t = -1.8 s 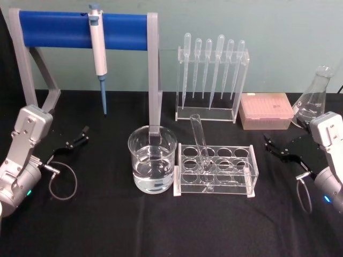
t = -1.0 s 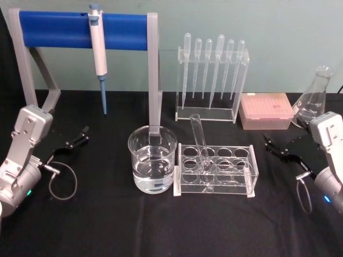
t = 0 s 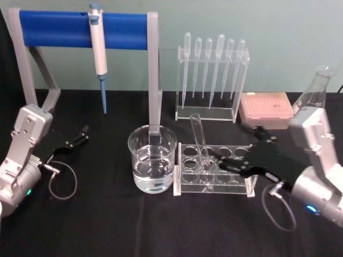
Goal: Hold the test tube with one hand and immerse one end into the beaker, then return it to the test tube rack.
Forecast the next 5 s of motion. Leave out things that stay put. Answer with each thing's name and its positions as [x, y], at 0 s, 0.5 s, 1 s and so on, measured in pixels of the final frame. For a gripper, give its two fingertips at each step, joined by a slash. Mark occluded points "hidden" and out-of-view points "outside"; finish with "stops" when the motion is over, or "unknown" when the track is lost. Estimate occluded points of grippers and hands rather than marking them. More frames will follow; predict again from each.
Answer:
clear glass test tube: [203, 152] [203, 152] [203, 152] [204, 150] [212, 133] [216, 117] stops
robot's right gripper: [215, 155]/[241, 129] [183, 151]/[205, 125] [183, 147]/[200, 126] [193, 137]/[201, 129] [206, 116]/[212, 111] [211, 100]/[218, 95] stops

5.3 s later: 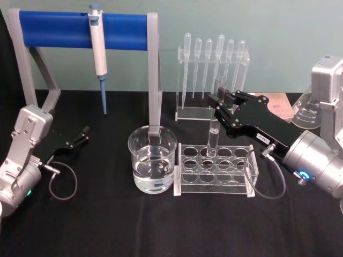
clear glass test tube: [216, 117] [216, 117] [216, 117] [216, 117] [208, 109] [184, 103] [155, 117] [151, 137] stops
robot's right gripper: [211, 101]/[218, 95] [211, 101]/[218, 95] [211, 101]/[218, 95] [211, 101]/[218, 95] [209, 96]/[216, 91] [166, 75]/[173, 68] [142, 99]/[148, 92] [144, 124]/[150, 118] stops

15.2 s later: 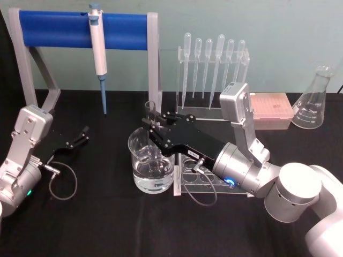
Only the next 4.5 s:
clear glass test tube: [152, 138] [174, 110] [194, 92] [203, 115] [209, 135] [206, 143] [203, 152] stops
robot's right gripper: [145, 124]/[151, 118] [148, 95]/[154, 89] [202, 78]/[209, 72] [213, 109]/[220, 104] [204, 122]/[211, 117] [199, 135]/[205, 129] [201, 152]/[217, 139] [251, 156]/[282, 142] [268, 149]/[301, 139] [267, 149]/[301, 139]

